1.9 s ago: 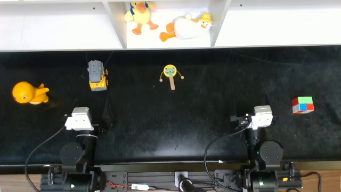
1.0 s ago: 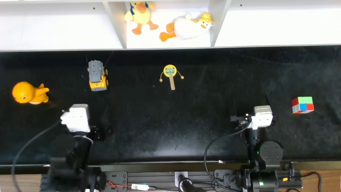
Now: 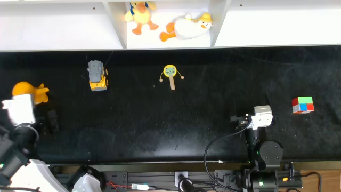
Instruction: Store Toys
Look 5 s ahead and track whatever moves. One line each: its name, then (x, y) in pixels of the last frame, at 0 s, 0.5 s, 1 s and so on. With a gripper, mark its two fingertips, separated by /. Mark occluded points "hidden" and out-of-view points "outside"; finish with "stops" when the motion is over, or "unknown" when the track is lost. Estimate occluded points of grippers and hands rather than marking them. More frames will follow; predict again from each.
orange dinosaur toy: (30, 93) (30, 93) (30, 93) (31, 93) (32, 85) (33, 70) (33, 56) (33, 42) (34, 35) (35, 32) (35, 32)
robot's left gripper: (27, 113)/(57, 108) (8, 112)/(38, 105) (7, 101)/(36, 96) (15, 93)/(29, 91) (29, 93)/(32, 92) (7, 64)/(9, 63) (27, 44)/(29, 43) (20, 33)/(23, 32) (23, 32)/(25, 31) (26, 27)/(30, 27) (16, 29)/(41, 23)

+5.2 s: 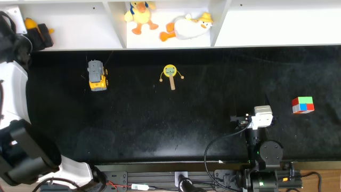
grey and yellow toy truck: (97, 76) (97, 76) (97, 76) (97, 76) (97, 77) (92, 73) (91, 50) (92, 32) stops
robot's left gripper: (17, 36)/(46, 29) (15, 55)/(46, 47) (77, 89)/(102, 83) (86, 77)/(107, 72) (90, 74)/(101, 72) (82, 75)/(94, 73) (81, 47)/(93, 46) (85, 28)/(97, 27) (78, 35)/(104, 31) (72, 81)/(101, 77) (79, 98)/(109, 99)

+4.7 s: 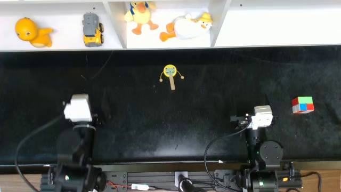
robot's left gripper: (74, 90)/(104, 89) (80, 98)/(109, 100) (83, 97)/(112, 100) stops
robot's right gripper: (235, 97)/(265, 94) (235, 97)/(265, 94) (235, 97)/(265, 94) (235, 97)/(265, 94) (237, 96)/(268, 94) (227, 96)/(256, 94) (180, 85)/(206, 82) (165, 80)/(189, 77) (165, 87)/(187, 84) (170, 86)/(177, 85) (180, 85)/(183, 85)

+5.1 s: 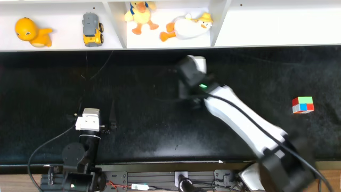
yellow rattle drum: hidden (251, 68) (244, 37) (239, 25) (235, 25) (232, 25) stops
multicoloured puzzle cube: (303, 105) (303, 105) (303, 105) (303, 105) (303, 105) (303, 105) (303, 105) (303, 105) (303, 105) (302, 105) (304, 87)
robot's right gripper: (190, 86)/(193, 86) (246, 83)/(249, 84) (247, 48)/(251, 48) (230, 38)/(239, 37) (237, 67)/(266, 66) (249, 91)/(280, 92) (271, 99)/(302, 99) (300, 118)/(330, 120) (290, 112)/(316, 111) (295, 107)/(312, 108) (291, 101)/(304, 102)

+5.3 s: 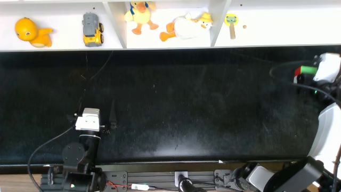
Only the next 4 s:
multicoloured puzzle cube: (306, 76) (310, 44) (300, 37) (294, 34) stops
robot's right gripper: (298, 80)/(313, 81) (304, 44)/(320, 45) (288, 35)/(304, 36) (283, 36)/(309, 38) (279, 62)/(310, 64) (245, 84)/(276, 84) (239, 96)/(269, 94) stops

